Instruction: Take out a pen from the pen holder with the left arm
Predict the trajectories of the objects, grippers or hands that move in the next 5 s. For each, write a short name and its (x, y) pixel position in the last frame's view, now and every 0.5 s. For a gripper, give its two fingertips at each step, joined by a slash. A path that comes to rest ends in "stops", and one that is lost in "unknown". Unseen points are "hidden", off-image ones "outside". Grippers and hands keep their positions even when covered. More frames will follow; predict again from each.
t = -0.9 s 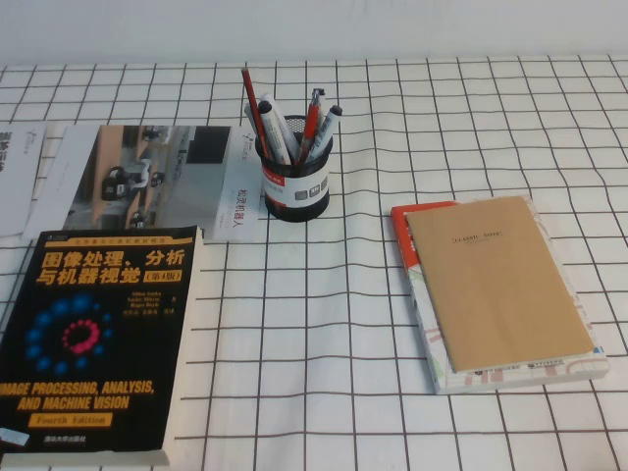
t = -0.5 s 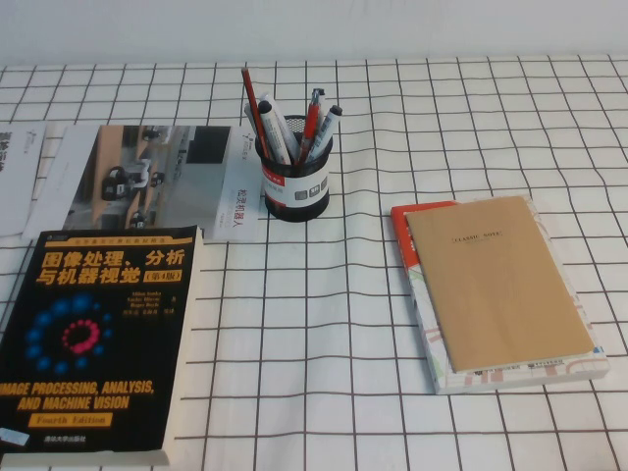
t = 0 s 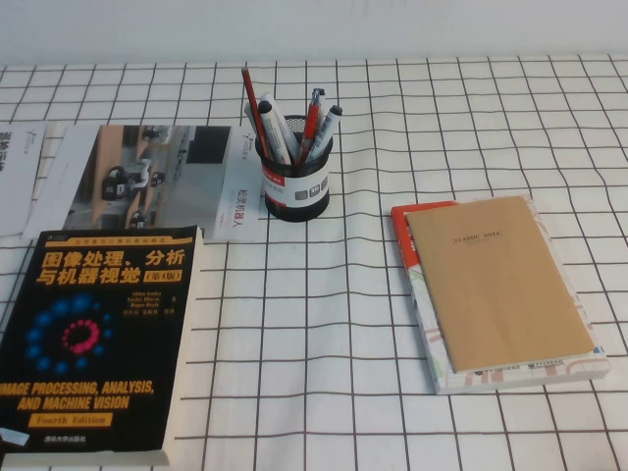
red pencil with eraser: (263, 137) (263, 137) (263, 137) (263, 137) (263, 137) (263, 137) (263, 137) (255, 106) (171, 34) (213, 268) (232, 363)
black robot gripper: outside outside outside outside (68, 114)/(109, 114) (172, 67)/(228, 68) (233, 69)/(261, 67) (238, 34)/(252, 35) outside (229, 277)/(242, 276) (199, 262)/(213, 261)

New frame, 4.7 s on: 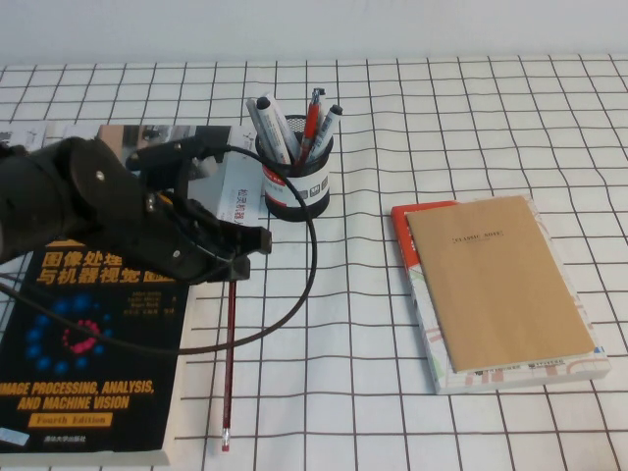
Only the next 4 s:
red pencil with eraser: (230, 361) (233, 364) (236, 367) stops
black robot gripper: (229, 277)/(242, 276) (179, 252)/(194, 252) (130, 227)/(146, 227) (80, 202)/(97, 203) (67, 242)/(83, 242) (70, 310)/(85, 312) outside outside outside

